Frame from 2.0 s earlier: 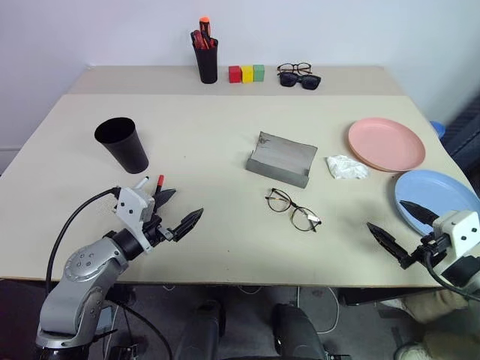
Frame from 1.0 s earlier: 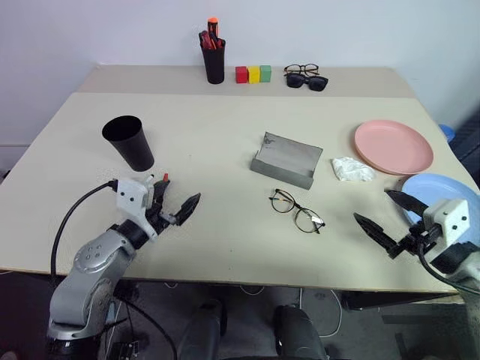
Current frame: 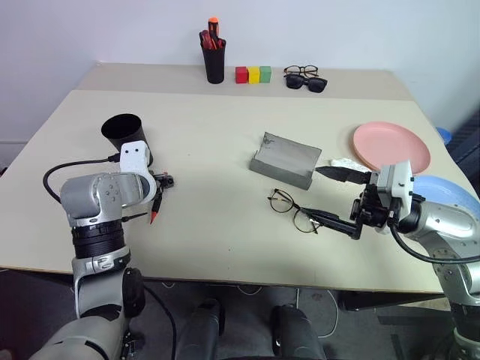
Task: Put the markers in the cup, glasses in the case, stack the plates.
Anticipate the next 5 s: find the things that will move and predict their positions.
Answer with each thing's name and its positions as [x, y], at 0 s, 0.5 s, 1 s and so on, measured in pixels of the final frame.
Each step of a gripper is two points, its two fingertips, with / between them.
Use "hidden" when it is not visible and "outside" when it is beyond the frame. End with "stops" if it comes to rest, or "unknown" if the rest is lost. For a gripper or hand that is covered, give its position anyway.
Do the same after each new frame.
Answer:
red and black marker: [158, 199] [188, 206] [139, 84] [95, 78] [107, 96] [114, 140] [117, 148] [117, 149] [118, 150] hidden hidden
white marker: hidden [133, 191] hidden [136, 190] [136, 190] hidden [127, 193] [127, 194] [140, 151] [138, 85] [99, 87]
gray glasses case: [286, 160] [284, 160] [283, 160] [285, 160] [285, 160] [276, 159] [276, 158] [275, 158] [277, 158] [280, 158] [282, 159]
blue plate: [445, 214] [443, 212] [443, 211] [444, 213] [444, 213] [436, 207] [435, 206] [434, 205] [436, 206] [439, 208] [440, 210]
crumpled white tissue: [351, 170] [349, 169] [349, 169] [350, 169] [350, 169] [342, 166] [342, 166] [341, 166] [342, 166] [345, 167] [346, 168]
left gripper: [155, 181]/[167, 182] [188, 189]/[197, 191] [130, 61]/[137, 60] [83, 55]/[92, 54] [96, 75]/[104, 75] [136, 99]/[162, 106] [127, 162]/[148, 173] [128, 184]/[139, 190] [140, 141]/[147, 144] [134, 76]/[141, 76] [93, 76]/[100, 76]
right gripper: [300, 209]/[315, 169] [302, 205]/[317, 166] [295, 191]/[313, 154] [283, 187]/[300, 151] [275, 181]/[292, 143] [275, 180]/[292, 143] [275, 181]/[292, 144] [276, 180]/[294, 145] [279, 179]/[297, 145] [280, 178]/[299, 143] [280, 176]/[300, 142]

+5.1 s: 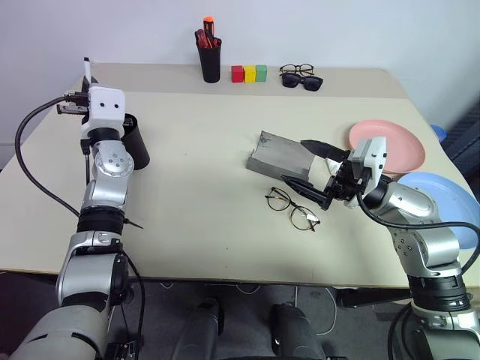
gray glasses case: [282, 159] [283, 159] [277, 158] [276, 156] [271, 153] [248, 166] [228, 183] [227, 192] [224, 199] [241, 196] [248, 193]
round thin-framed glasses: [293, 209] [293, 209] [289, 209] [291, 209] [292, 209] [290, 211] [288, 216] [289, 218] [295, 218] [309, 216] [323, 217]
left gripper: [85, 76]/[92, 76] [104, 83]/[131, 84] [247, 124]/[256, 142] [253, 149]/[257, 162] [254, 158]/[258, 166] [230, 177]/[233, 182] [205, 197]/[207, 203] [204, 206]/[206, 211] [200, 214]/[201, 220] [220, 209]/[221, 215] [226, 205]/[228, 211]
right gripper: [281, 175]/[300, 142] [284, 175]/[304, 142] [304, 187]/[328, 157] [331, 210]/[362, 183] [351, 223]/[388, 198] [349, 221]/[385, 196] [338, 215]/[370, 189] [336, 215]/[367, 188] [336, 217]/[367, 191] [335, 217]/[366, 191] [338, 221]/[369, 195]

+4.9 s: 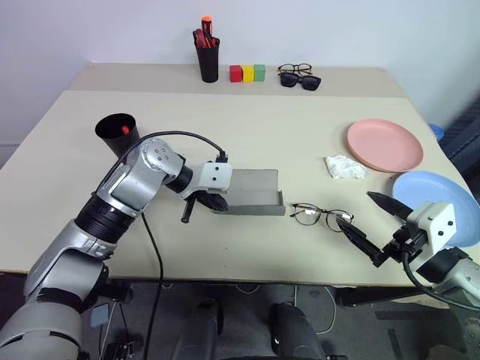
round thin-framed glasses: [323, 217] [324, 218] [323, 217] [323, 217] [323, 217] [323, 217] [323, 217] [323, 217] [323, 214] [314, 207] [266, 175]
left gripper: [227, 205]/[228, 210] [226, 209]/[227, 214] [230, 207]/[228, 219] [228, 200]/[225, 224] [219, 200]/[219, 224] [219, 215]/[216, 241] [217, 216]/[215, 243] [217, 217]/[215, 244] [217, 217]/[215, 244] [214, 216]/[214, 243] [205, 214]/[209, 241]
right gripper: [335, 218]/[367, 192] [348, 236]/[379, 209] [352, 235]/[383, 206] [343, 229]/[369, 200] [329, 225]/[347, 197] [319, 214]/[333, 187] [320, 209]/[327, 192] [319, 214]/[324, 200] [320, 210]/[323, 203] [312, 203]/[314, 199] [267, 173]/[268, 169]

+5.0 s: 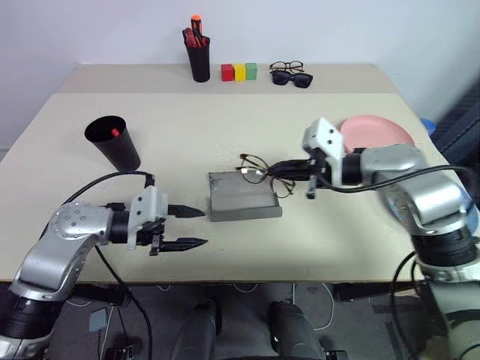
red and black marker: [121, 146] [124, 146] [122, 146] [122, 146] [132, 142] stops
gray glasses case: [245, 196] [246, 196] [245, 197] [245, 197] [253, 197] [250, 197] [250, 198] [250, 200] [250, 200] [251, 211] [253, 219]
round thin-framed glasses: [266, 175] [254, 182] [251, 186] [245, 200] [251, 200] [248, 200] [249, 202] [249, 206] [249, 206] hidden hidden
blue plate: [431, 203] [434, 204] [433, 204] [433, 204] [443, 211] stops
crumpled white tissue: hidden [340, 165] [339, 165] [339, 165] [349, 169] stops
left gripper: [205, 214]/[209, 241] [191, 218]/[191, 246] [180, 216]/[180, 243] [168, 205]/[172, 229] [193, 151]/[197, 157] [227, 141]/[229, 144] [236, 175]/[238, 179] [247, 160]/[248, 164] [245, 165]/[246, 169] [245, 196]/[246, 200] [266, 189]/[271, 201]
right gripper: [267, 173]/[268, 169] [252, 177]/[253, 173] [248, 178]/[249, 175] [248, 201]/[251, 175] [295, 219]/[306, 188] [326, 238]/[346, 209] [325, 233]/[348, 206] [325, 226]/[349, 200] [323, 225]/[347, 200] [325, 234]/[347, 206] [348, 214]/[377, 196]

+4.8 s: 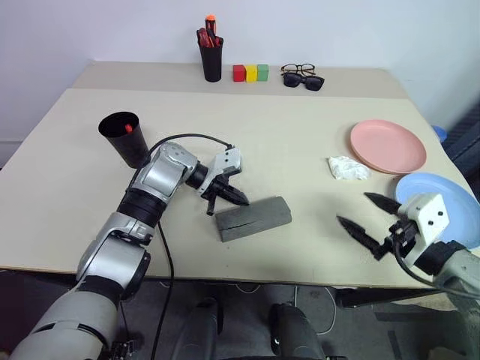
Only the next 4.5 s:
red and black marker: [132, 143] [130, 143] [131, 143] [128, 145] [124, 147] [120, 149] stops
gray glasses case: [253, 219] [252, 219] [253, 219] [251, 219] [248, 219] [245, 219] stops
blue plate: [441, 210] [439, 209] [444, 211] [459, 173] [443, 144] [403, 140] [371, 137] stops
crumpled white tissue: [349, 169] [347, 168] [347, 168] [345, 167] [340, 165] [336, 164] [333, 164] [335, 151] [338, 138] [361, 137]
left gripper: [247, 201]/[249, 205] [295, 171]/[303, 196] [310, 154]/[322, 188] [309, 155]/[322, 189] [295, 158]/[311, 189] [273, 159]/[291, 186] [253, 159]/[275, 183] [248, 159]/[270, 182] [243, 159]/[266, 182] [246, 154]/[270, 177]
right gripper: [337, 216]/[364, 193] [365, 212]/[396, 200] [394, 213]/[412, 208] [418, 182]/[426, 178] [399, 163]/[409, 157] [355, 168]/[368, 158] [320, 173]/[337, 162] [327, 159]/[340, 151] [333, 145]/[342, 141] [356, 129]/[374, 124]

